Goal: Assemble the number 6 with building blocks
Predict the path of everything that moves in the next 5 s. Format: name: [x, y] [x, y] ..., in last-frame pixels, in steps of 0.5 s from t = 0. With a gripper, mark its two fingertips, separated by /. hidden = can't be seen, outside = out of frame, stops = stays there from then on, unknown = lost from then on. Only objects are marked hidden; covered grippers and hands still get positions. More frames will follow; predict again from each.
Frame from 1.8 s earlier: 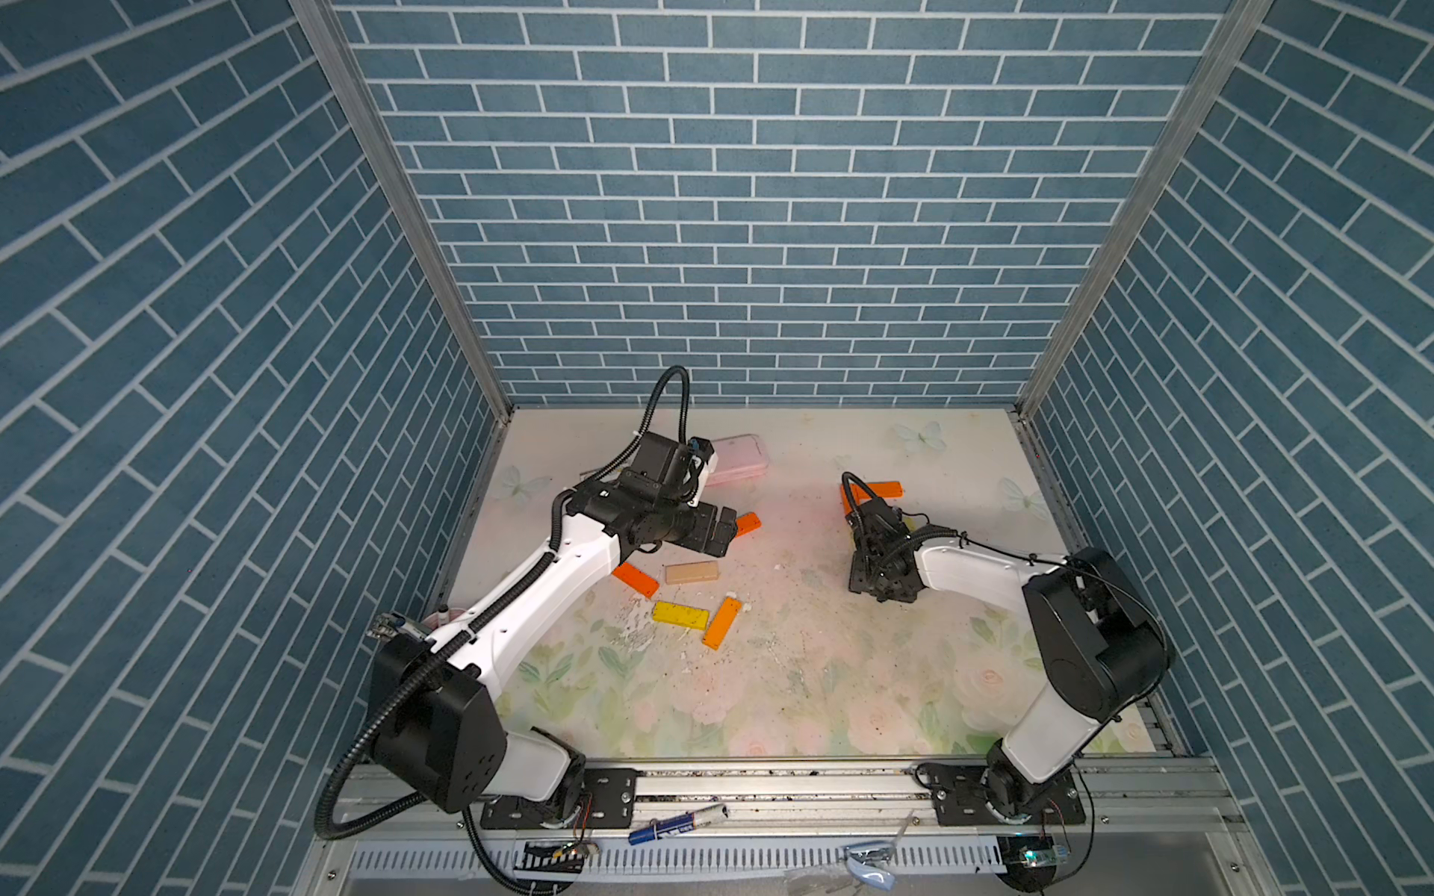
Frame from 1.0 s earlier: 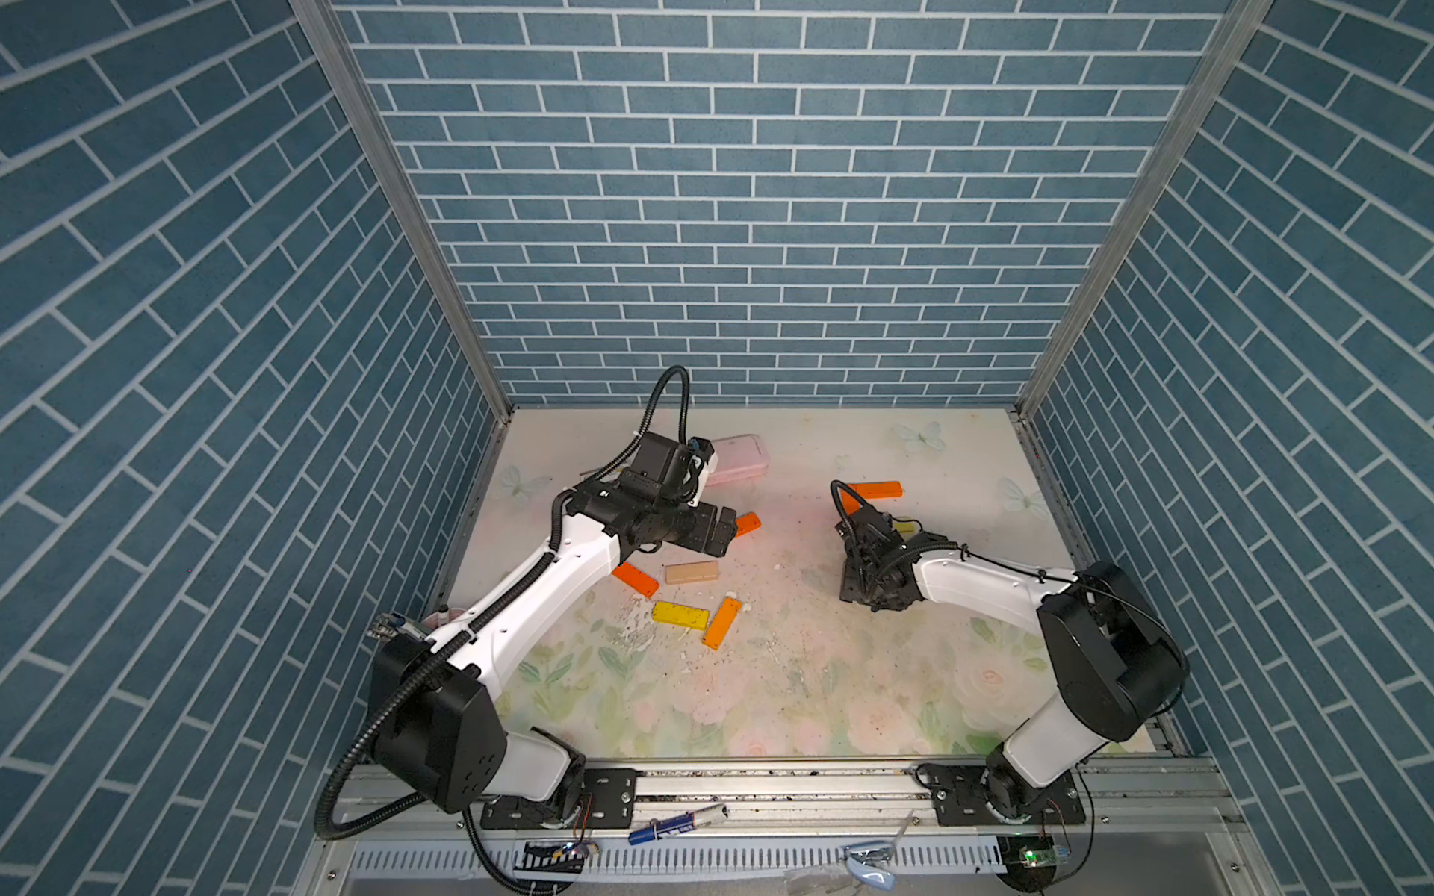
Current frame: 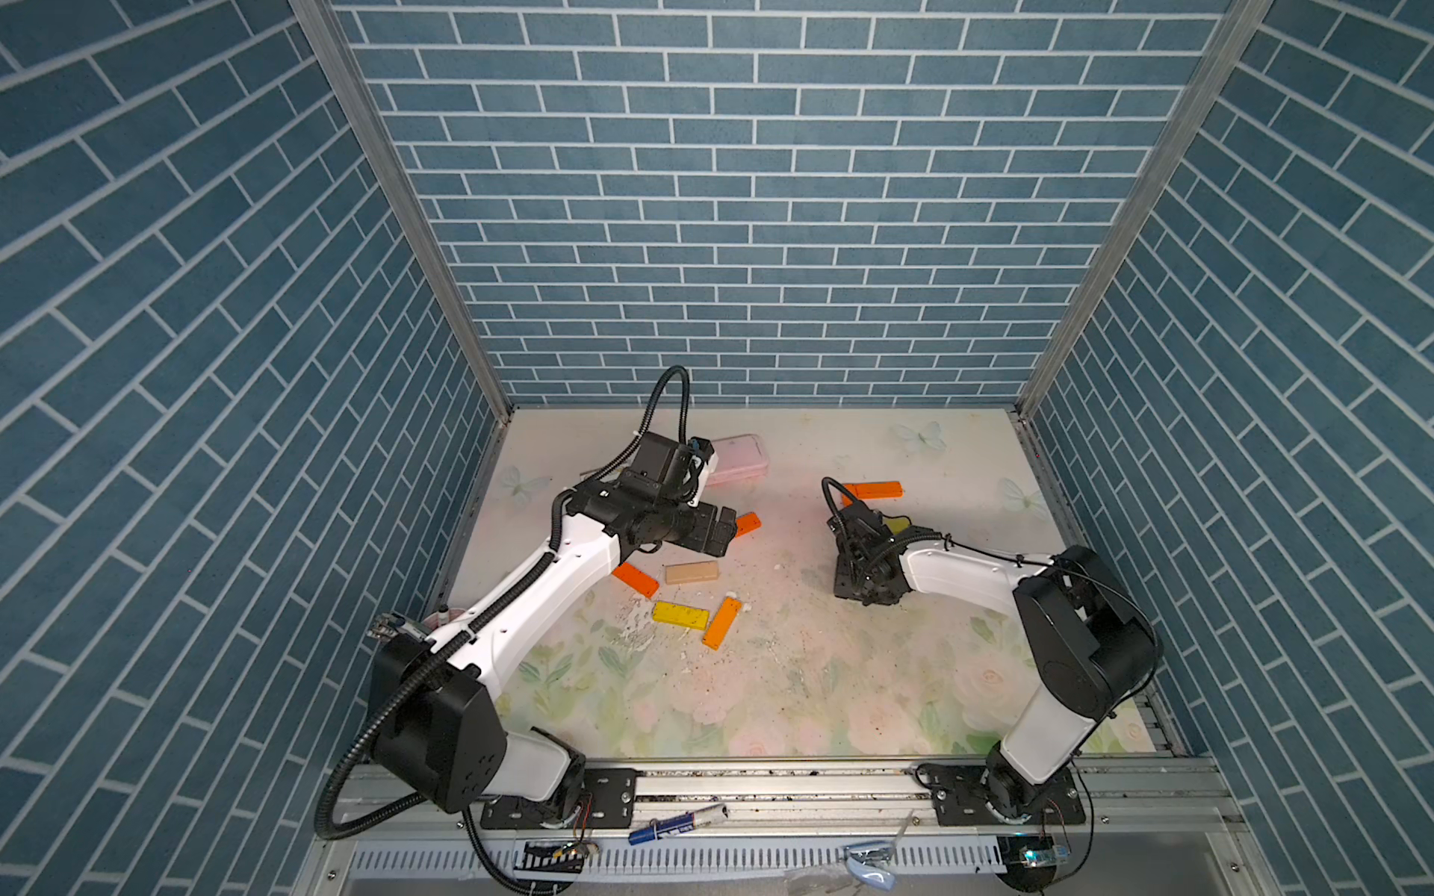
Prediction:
robot's left gripper: [684, 515]/[735, 531] [684, 515]/[735, 531] [684, 515]/[735, 531] [685, 518]/[735, 533] [700, 537]/[745, 557] [725, 527]/[756, 546] [729, 518]/[757, 538] [736, 526]/[756, 534] [740, 537]/[756, 539] [724, 540]/[744, 540] [707, 494]/[748, 500]
robot's right gripper: [843, 585]/[868, 589] [845, 584]/[870, 588] [844, 582]/[869, 586] [862, 540]/[889, 544] [932, 545]/[957, 556] [914, 537]/[934, 548] stops

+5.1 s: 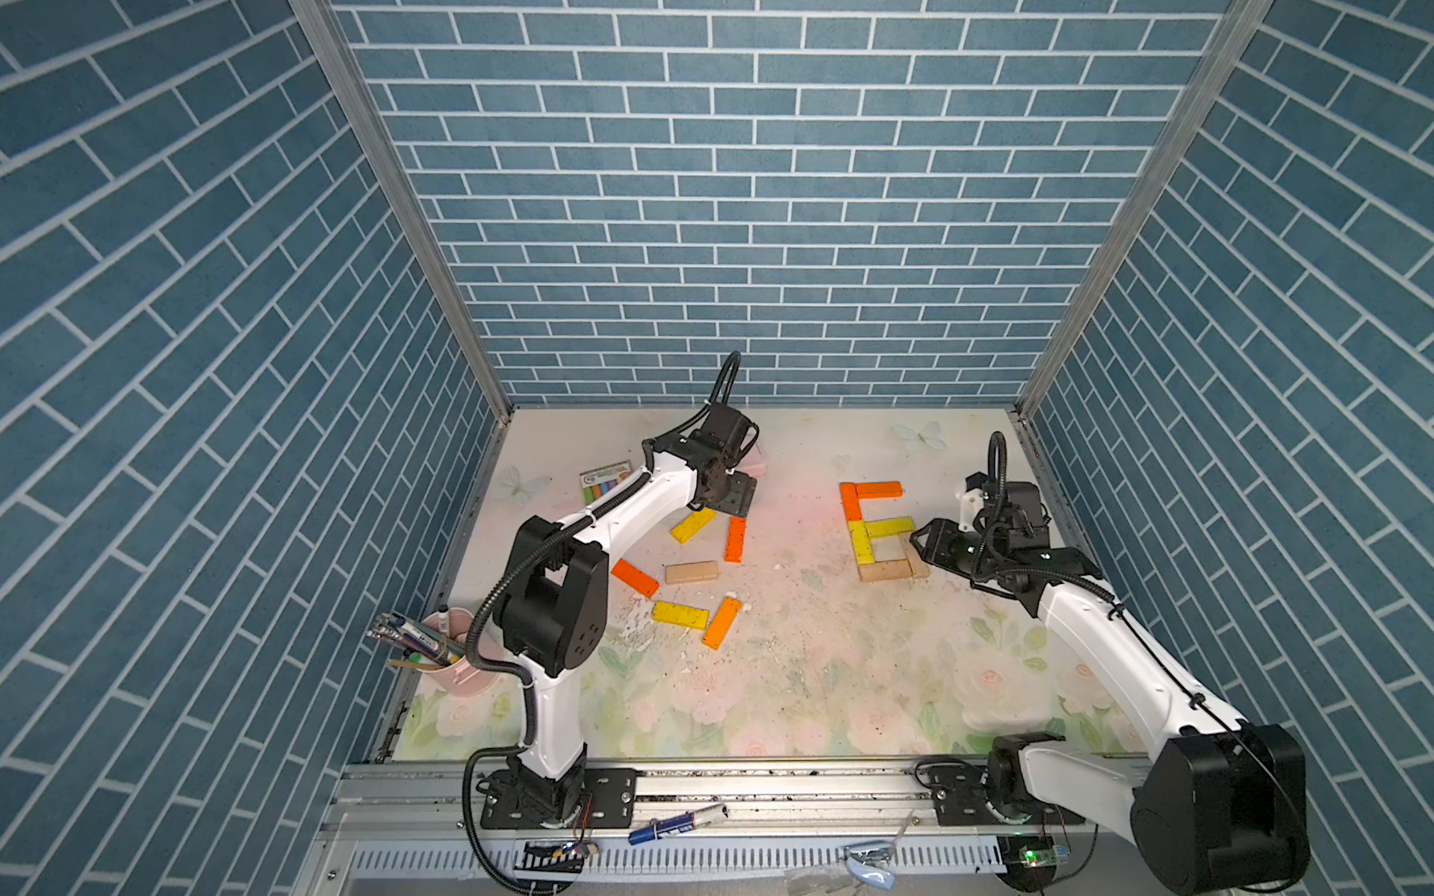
yellow block: [695, 524] [695, 524] [695, 524] [702, 502] [736, 503] [786, 531] stops
robot's left gripper: [700, 490]/[741, 501] [682, 510]/[713, 529] [682, 523]/[707, 539] [688, 520]/[699, 529] [749, 499]/[759, 510] [775, 530]/[784, 543] [776, 503]/[794, 529] [692, 441]/[735, 464] [649, 506]/[703, 521] [649, 494]/[702, 502] [650, 494]/[702, 500]
robot's right gripper: [911, 538]/[931, 546] [884, 538]/[905, 542] [871, 528]/[892, 530] [875, 516]/[897, 518] [919, 508]/[944, 513] [929, 514]/[954, 520] [931, 515]/[956, 520] [881, 518]/[907, 518] [804, 551]/[825, 547] [783, 550]/[794, 548] [766, 537]/[774, 536]

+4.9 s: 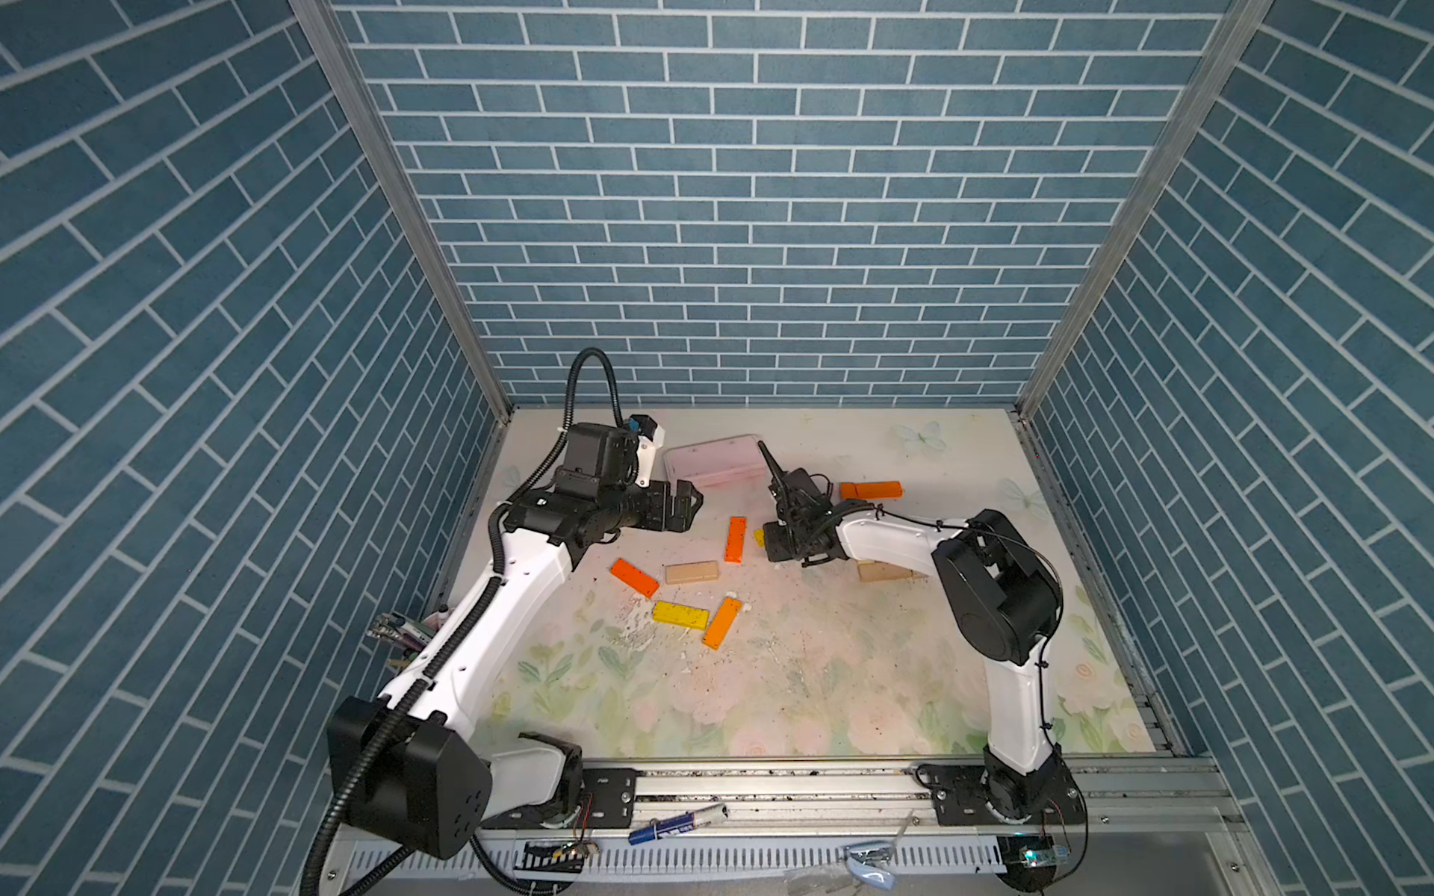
robot's left gripper: [649, 494]/[701, 499] [649, 493]/[701, 498] [634, 494]/[686, 495] [631, 493]/[684, 494] [629, 493]/[682, 493] [643, 511]/[689, 511] [714, 549]/[747, 558] [719, 551]/[746, 557] stops
robot's right gripper: [770, 543]/[778, 542] [760, 525]/[769, 524] [766, 541]/[774, 540] [758, 535]/[765, 534] [757, 533]/[771, 532] [793, 534]/[812, 534] [865, 548]/[886, 549] stops

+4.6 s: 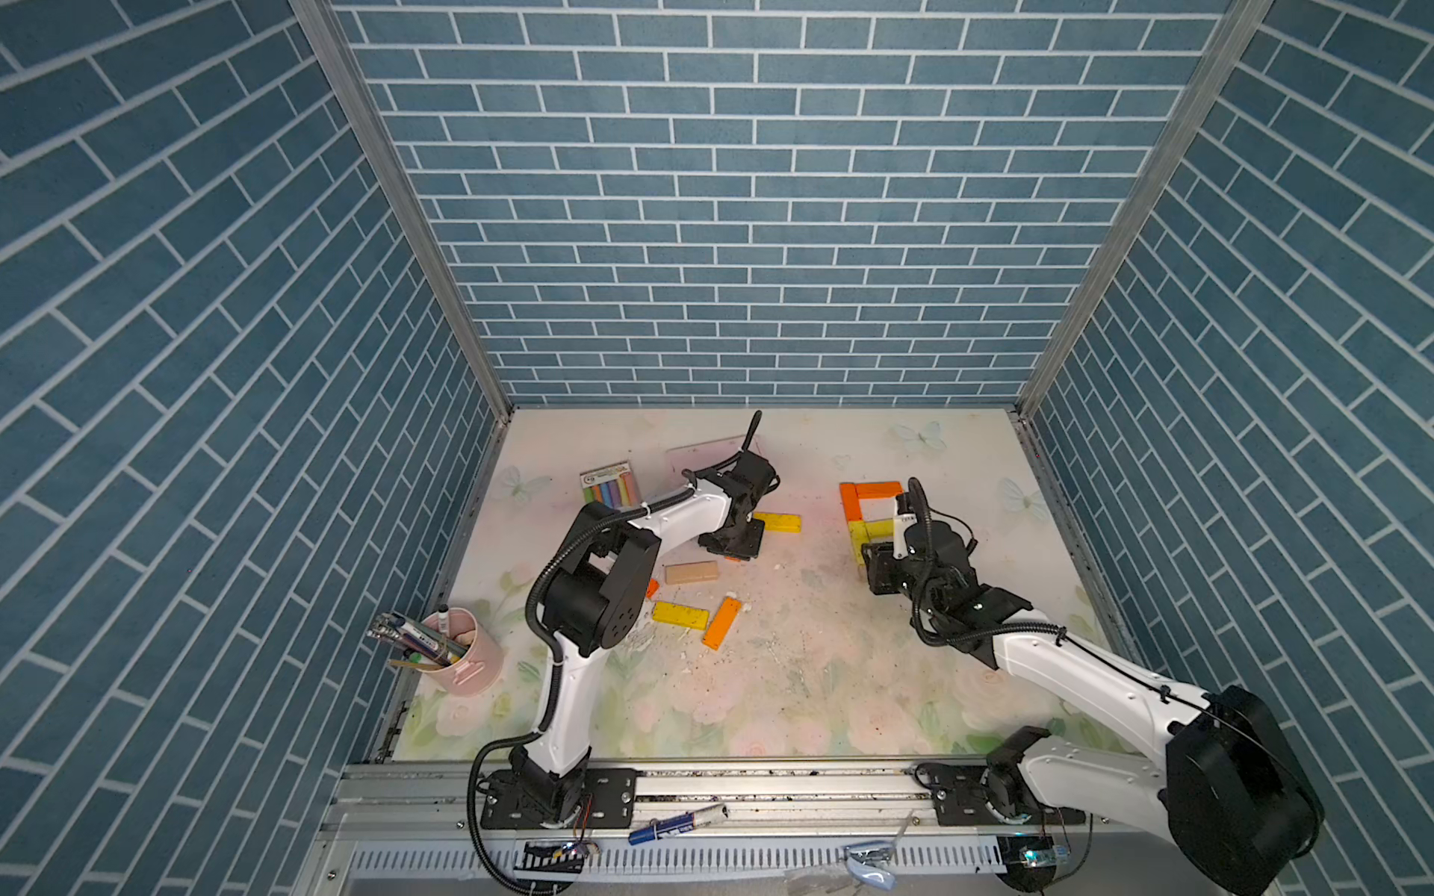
robot's left gripper: [728, 548]/[744, 552] [730, 545]/[745, 548] [731, 545]/[747, 549] [733, 544]/[749, 547] [734, 543]/[752, 546] [710, 519]/[750, 523] [674, 557]/[722, 568] [665, 546]/[693, 580] [677, 558]/[691, 588] [682, 573]/[690, 585] [686, 577]/[699, 584]
robot's right gripper: [864, 547]/[884, 547] [864, 548]/[884, 547] [864, 549]/[884, 548] [864, 549]/[885, 548] [864, 549]/[885, 548] [867, 552]/[894, 550] [842, 574]/[878, 568] [849, 567]/[884, 561] [857, 569]/[889, 563] stops

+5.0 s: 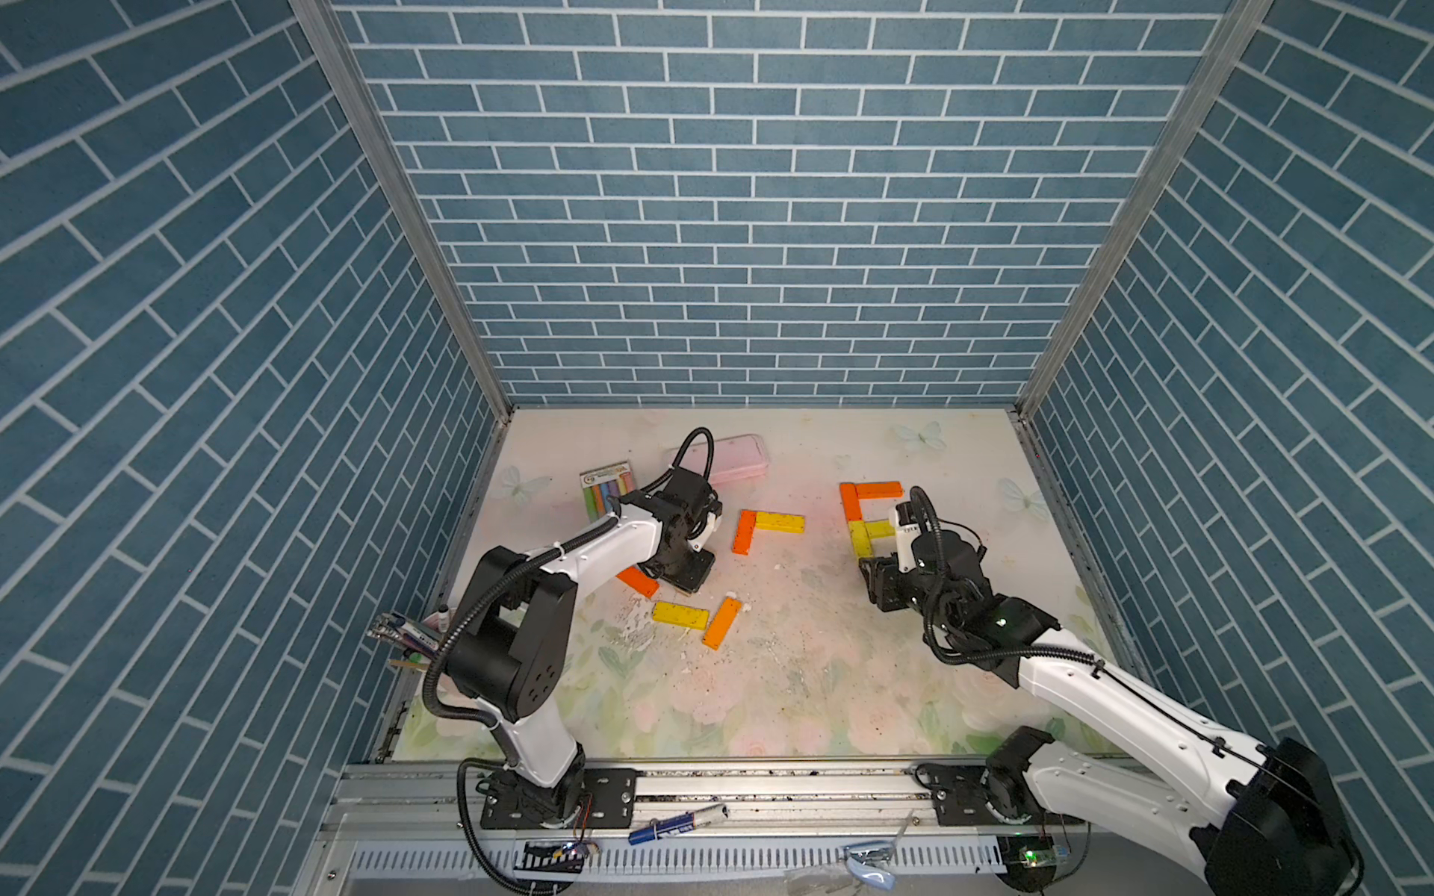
orange block: [721, 620] [733, 629] [748, 638] stops
robot's left gripper: [686, 577]/[699, 584] [718, 606]/[732, 612] [732, 613]/[747, 617] [729, 605]/[744, 609] [720, 598]/[735, 602] [720, 593]/[735, 597] [721, 589]/[736, 593] [722, 586]/[738, 589] [723, 584]/[739, 587] [711, 582]/[741, 588] [667, 519]/[712, 527]

